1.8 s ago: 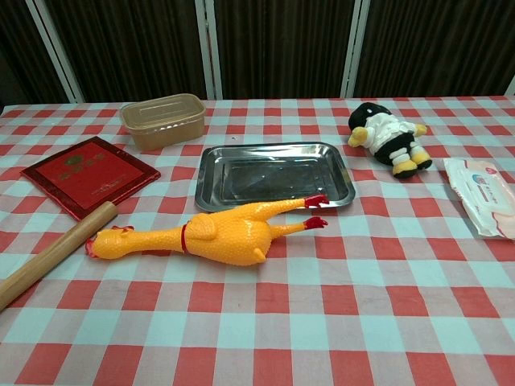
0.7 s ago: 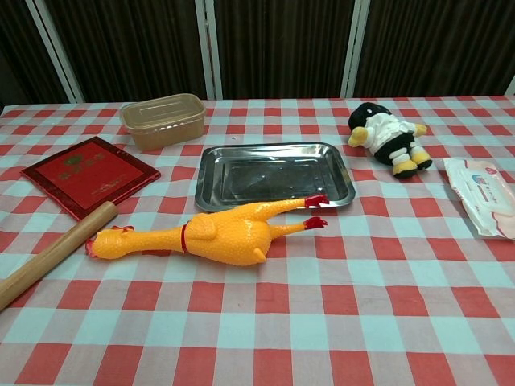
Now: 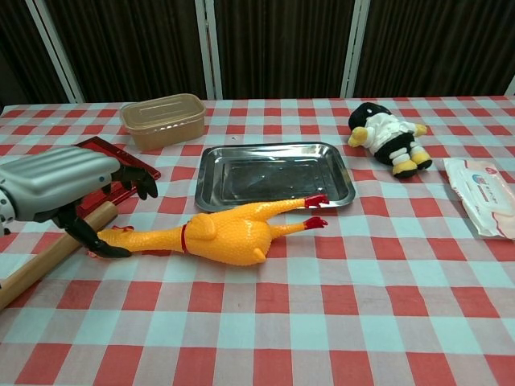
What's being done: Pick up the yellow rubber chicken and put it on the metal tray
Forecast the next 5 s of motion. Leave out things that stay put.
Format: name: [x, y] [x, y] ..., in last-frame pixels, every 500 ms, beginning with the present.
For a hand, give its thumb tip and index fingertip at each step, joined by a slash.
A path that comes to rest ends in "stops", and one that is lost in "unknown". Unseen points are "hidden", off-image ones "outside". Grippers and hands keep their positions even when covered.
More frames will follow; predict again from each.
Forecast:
yellow rubber chicken: [216, 235] [216, 235] [216, 235] [224, 223] [237, 207] [269, 173] [315, 152] [349, 143] [368, 148] [382, 153] [389, 146]
left robot hand: [130, 254]/[154, 196] [167, 261]/[180, 220] [183, 255]/[185, 228] [189, 237]/[191, 213] [198, 214]/[201, 191] [224, 173]/[234, 145] [268, 149]/[276, 121] [298, 142]/[304, 114] [318, 149]/[321, 121] [334, 156]/[335, 127] [341, 150]/[341, 121]
right robot hand: outside outside outside outside outside outside [473, 113]/[435, 68] [453, 147]/[407, 67] [430, 181]/[373, 89] [419, 198]/[358, 118] [423, 207]/[375, 115]

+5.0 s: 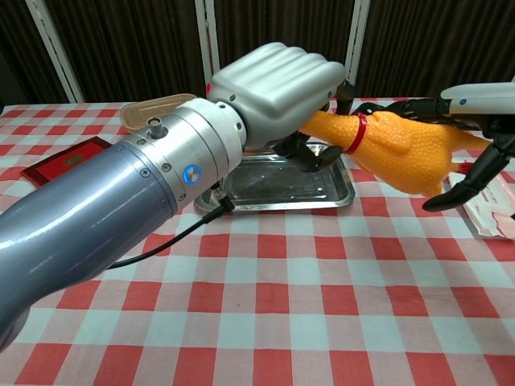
yellow rubber chicken: [389, 146] [387, 148] [387, 151] [388, 153] [389, 156] [391, 159] [388, 159] [389, 156] [389, 159] [392, 154] [398, 152]
left robot hand: [341, 150]/[341, 121] [339, 154]/[339, 125] [340, 159]/[340, 130] [340, 163]/[341, 134] [341, 160]/[340, 132] [341, 160]/[340, 132] [339, 162]/[339, 134] [341, 162]/[341, 135] [339, 161]/[338, 134] [343, 152]/[341, 125] [349, 153]/[347, 125]
right robot hand: [423, 207]/[375, 115] [419, 192]/[395, 120] [417, 190]/[398, 124] [418, 188]/[400, 125] [430, 200]/[398, 129] [437, 204]/[394, 133] [433, 191]/[402, 133] [432, 183]/[405, 130] [441, 193]/[396, 133] [454, 210]/[399, 128] [441, 200]/[404, 124]

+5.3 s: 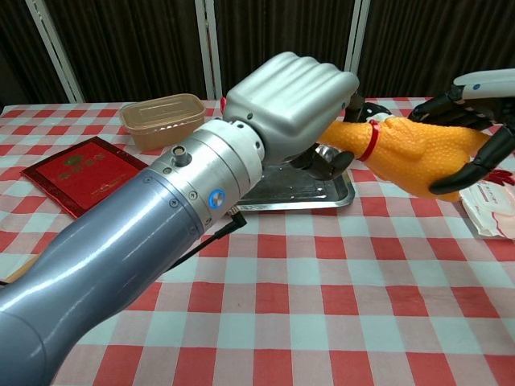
yellow rubber chicken: [402, 151] [404, 154] [407, 155] [395, 151] [357, 144] [281, 126] [257, 121] [277, 136] [293, 154] [284, 173] [284, 173]
left robot hand: [352, 154]/[351, 127] [352, 157]/[352, 129] [356, 156]/[354, 128] [344, 151]/[341, 124] [306, 146]/[303, 119] [238, 133]/[234, 110] [223, 132]/[217, 112] [246, 146]/[239, 128] [264, 164]/[259, 137] [241, 179]/[247, 114] [145, 153]/[155, 78]
right robot hand: [430, 189]/[406, 121] [426, 187]/[406, 123] [431, 190]/[412, 124] [460, 208]/[401, 114] [492, 171]/[441, 88] [513, 137]/[481, 66] outside outside outside outside outside

